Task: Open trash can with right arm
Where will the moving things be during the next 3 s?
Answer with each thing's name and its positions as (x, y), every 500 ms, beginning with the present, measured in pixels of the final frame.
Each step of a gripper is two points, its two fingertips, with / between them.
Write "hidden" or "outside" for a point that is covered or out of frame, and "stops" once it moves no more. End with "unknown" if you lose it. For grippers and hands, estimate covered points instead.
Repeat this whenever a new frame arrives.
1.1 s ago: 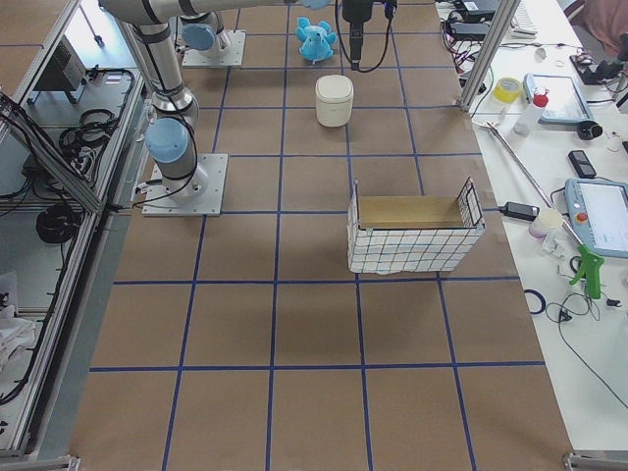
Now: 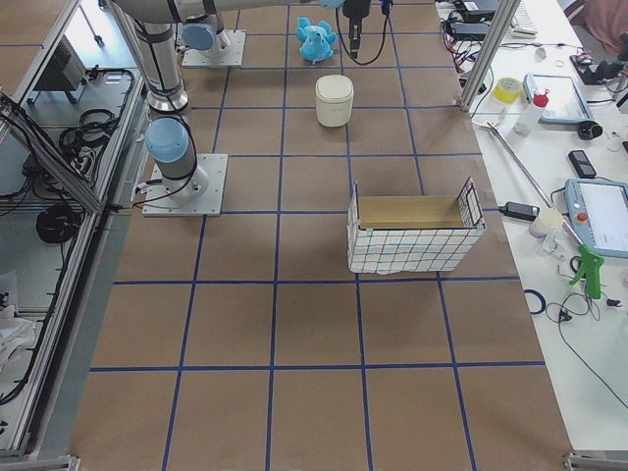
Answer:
cream trash can lid: (334, 86) (334, 86) (334, 86) (334, 86) (334, 84) (334, 77) (334, 70)
black robot gripper: (354, 59)/(354, 58) (346, 73)/(346, 72) (338, 87)/(338, 86) (333, 94)/(333, 93) (335, 89)/(335, 89) (344, 76)/(344, 75) (353, 62)/(353, 61)

